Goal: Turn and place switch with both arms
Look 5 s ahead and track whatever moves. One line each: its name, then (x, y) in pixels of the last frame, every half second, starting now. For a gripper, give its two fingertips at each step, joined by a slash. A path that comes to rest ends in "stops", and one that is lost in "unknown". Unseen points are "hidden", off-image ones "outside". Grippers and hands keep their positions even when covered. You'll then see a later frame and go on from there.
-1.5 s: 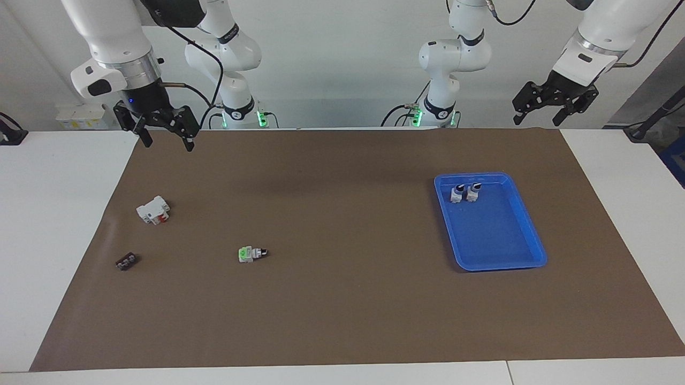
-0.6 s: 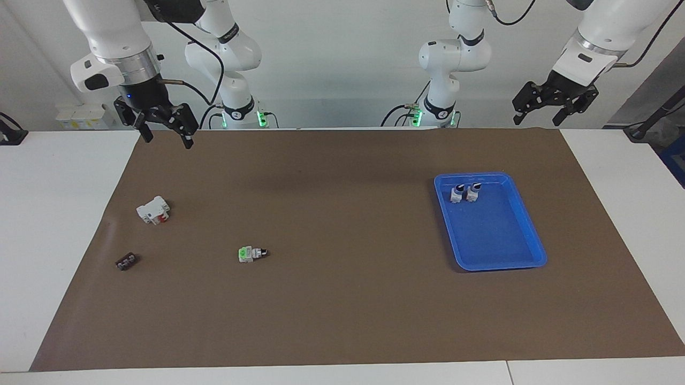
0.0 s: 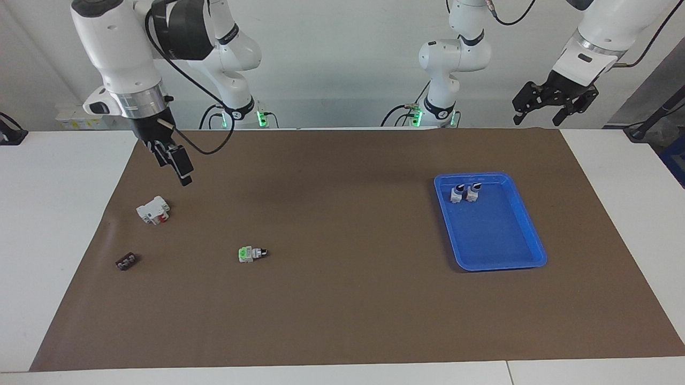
small white and green rotary switch: (252, 255) (252, 255) (252, 255) (252, 254) (254, 257) (252, 262) (297, 228) (340, 177) (389, 143) (414, 127) (418, 124)
robot's left gripper: (519, 122)/(556, 122) (519, 122)/(556, 122) (519, 122)/(556, 122) (519, 122)/(556, 122) (519, 122)/(556, 122) (519, 122)/(556, 122) (519, 122)/(556, 122) (513, 119)/(550, 120) (501, 127)/(533, 130) (475, 124)/(490, 131) (452, 113)/(460, 121)
robot's right gripper: (166, 166)/(187, 184) (202, 221)/(212, 245) (232, 242)/(231, 269) (245, 244)/(245, 272) (248, 252)/(248, 274) (250, 260)/(247, 273) (290, 232)/(290, 243) (337, 182)/(339, 191) (393, 148)/(397, 154) (408, 138)/(414, 143) (412, 134)/(419, 139)

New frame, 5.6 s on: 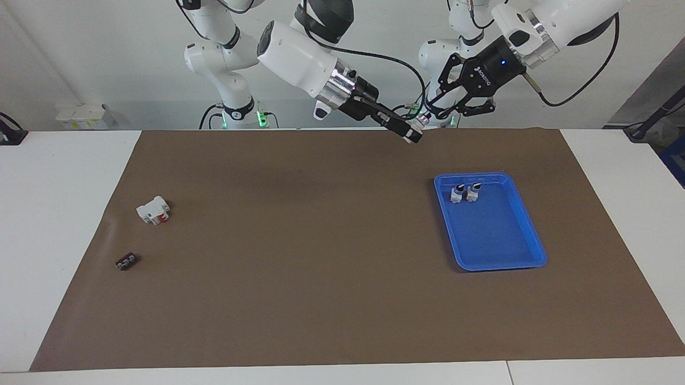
robot's left gripper: (432, 104)/(441, 116) (425, 109)/(434, 121) (428, 114)/(431, 117) (428, 114)/(431, 117) (428, 112)/(430, 115) (427, 109)/(429, 110) stops

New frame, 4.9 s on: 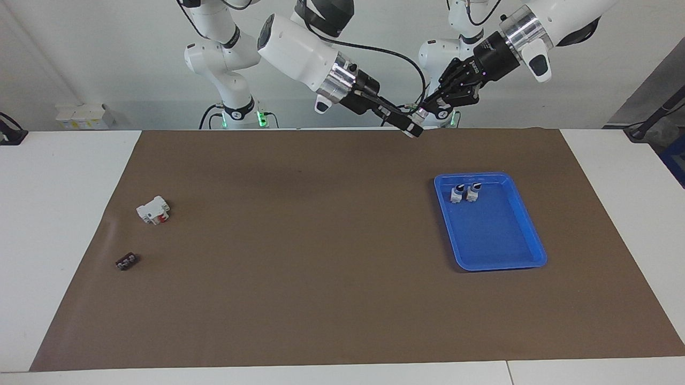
small white and green rotary switch: (417, 119) (418, 120) (424, 129) (437, 136) (460, 143) (478, 175) (490, 198) (493, 198) (490, 196) (491, 204) (491, 204)
robot's left gripper: (429, 108)/(429, 105) (430, 108)/(429, 106) (437, 113)/(436, 111) (450, 122)/(450, 120) (473, 132)/(475, 132) (490, 164)/(493, 163) (501, 192)/(504, 191) (503, 192)/(506, 192) (500, 190)/(503, 190) (496, 195)/(514, 195) (500, 189)/(531, 191)
robot's right gripper: (414, 128)/(420, 133) (414, 128)/(420, 133) (412, 127)/(419, 134) (384, 129)/(395, 138) (305, 172)/(325, 179) (214, 169)/(246, 179) (150, 154)/(185, 162) (150, 145)/(188, 150) stops

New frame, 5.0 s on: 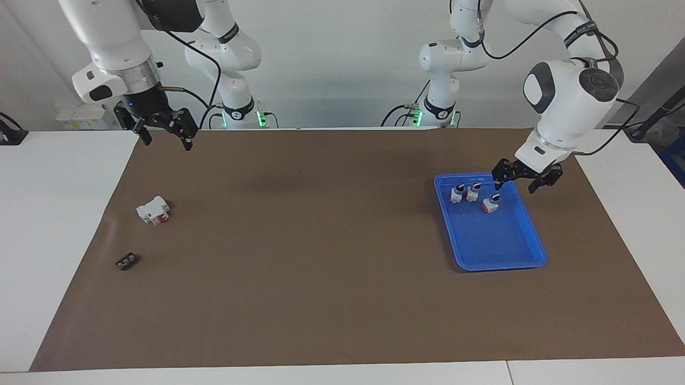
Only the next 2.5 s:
robot's left gripper: (500, 188)/(531, 191) (499, 170)/(536, 174) (511, 149)/(552, 153) (510, 143)/(551, 148) (503, 124)/(543, 130) (508, 119)/(547, 124)

